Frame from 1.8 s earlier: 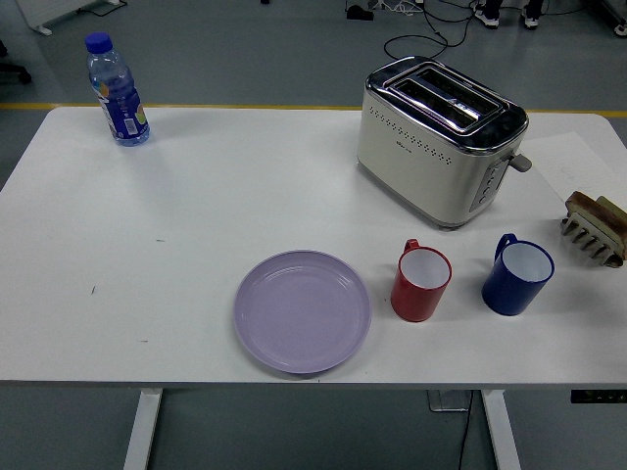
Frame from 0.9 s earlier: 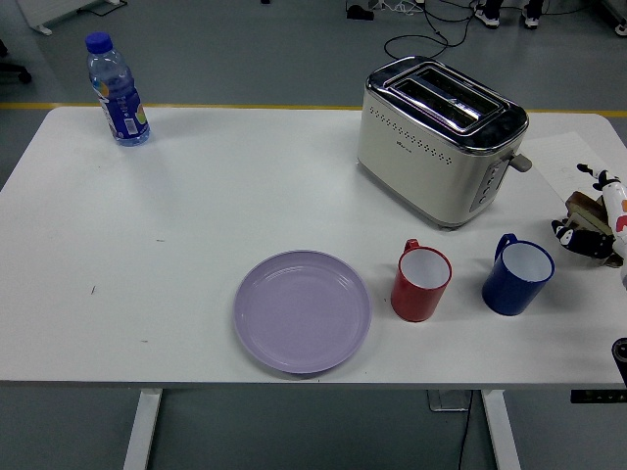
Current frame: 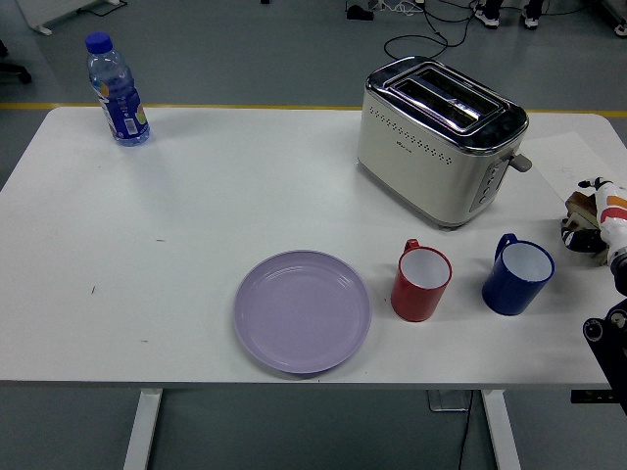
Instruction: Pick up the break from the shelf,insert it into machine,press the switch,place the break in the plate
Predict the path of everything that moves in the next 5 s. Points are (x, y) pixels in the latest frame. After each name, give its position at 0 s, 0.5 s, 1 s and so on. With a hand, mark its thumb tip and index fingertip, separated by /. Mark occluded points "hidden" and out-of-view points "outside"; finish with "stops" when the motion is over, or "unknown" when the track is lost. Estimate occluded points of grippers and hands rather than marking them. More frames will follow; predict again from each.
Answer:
slice of bread: (598, 224) (598, 224) (598, 224) (596, 220) (601, 198) (619, 132) (600, 67) (531, 39) (457, 37) (442, 47) (446, 57)
robot hand: (565, 220)/(580, 184) (571, 218)/(586, 188) (579, 216)/(590, 193) (590, 208)/(594, 188) (609, 178)/(613, 161) outside (597, 11)/(603, 2) (541, 6)/(550, 1) (462, 2)/(475, 0) (442, 11)/(457, 4) (446, 22)/(457, 9)

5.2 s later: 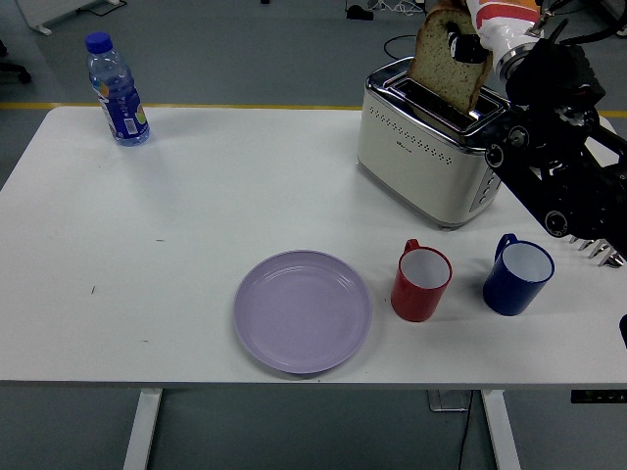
slice of bread: (451, 61) (452, 70) (449, 81) (436, 106) (433, 111) (433, 111) (433, 111) (433, 111) (431, 118) (430, 128) (432, 115)
grey toaster lever: hidden hidden hidden hidden (520, 163) (520, 163) (520, 163) (520, 163) (516, 171) (511, 183) (518, 167)
robot hand: (452, 25)/(459, 12) (453, 40)/(457, 23) (448, 55)/(451, 33) (440, 60)/(459, 14) (500, 44)/(529, 18) (542, 96)/(551, 73) (547, 151)/(539, 133) (534, 173)/(523, 158) (527, 182)/(516, 169) (522, 193)/(511, 181) (547, 189)/(539, 177)

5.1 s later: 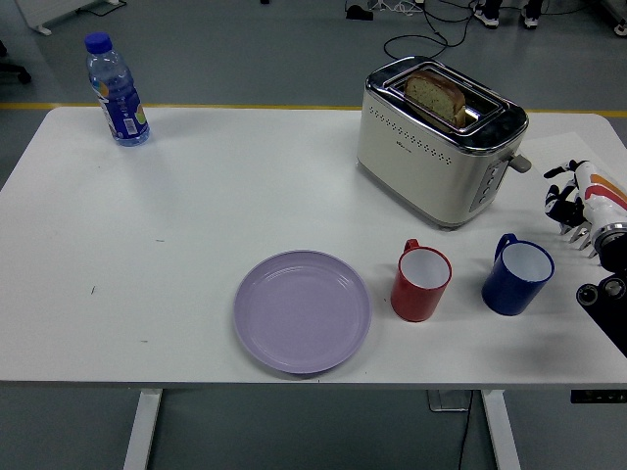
slice of bread: (433, 111) (433, 111) (433, 111) (433, 111) (433, 111) (434, 110) (436, 108) (433, 105) (428, 84) (427, 38) (394, 49)
robot hand: (554, 187)/(546, 175) (562, 152)/(562, 129) (496, 106)/(512, 62) (422, 83)/(442, 26) (397, 93)/(404, 40) (407, 101)/(413, 53) (428, 110)/(440, 67) (430, 97)/(438, 63) (426, 64)/(432, 42) (426, 20)/(433, 8) (404, 27)/(417, 13)

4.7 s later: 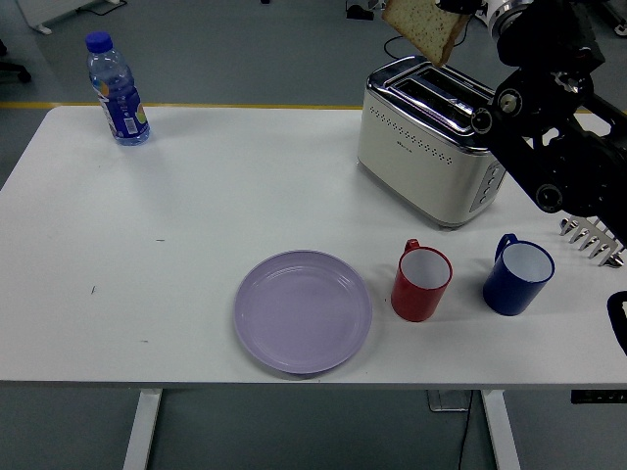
slice of bread: (431, 13) (369, 72) (336, 202) (308, 291) (295, 305) (294, 295) (299, 294) stops
robot hand: (435, 1)/(445, 0) (384, 44)/(398, 22) (345, 173)/(357, 151) (315, 262)/(325, 239) (304, 275)/(314, 251) (300, 267)/(304, 239) (298, 248)/(296, 207) (288, 183)/(284, 129) (467, 97)/(478, 51) (603, 44)/(625, 5) outside

